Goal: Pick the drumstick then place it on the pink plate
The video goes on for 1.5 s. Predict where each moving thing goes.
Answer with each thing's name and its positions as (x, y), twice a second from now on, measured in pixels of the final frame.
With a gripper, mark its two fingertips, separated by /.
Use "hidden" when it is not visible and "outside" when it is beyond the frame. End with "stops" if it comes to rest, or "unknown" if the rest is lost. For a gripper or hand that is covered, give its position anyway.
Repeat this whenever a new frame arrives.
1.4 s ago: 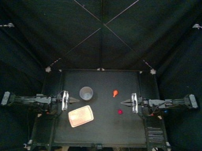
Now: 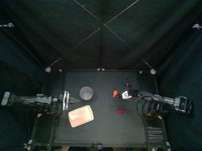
right gripper: (116, 97)/(115, 96) (117, 97)/(113, 94) (119, 97)/(111, 94) (119, 95)/(112, 93)

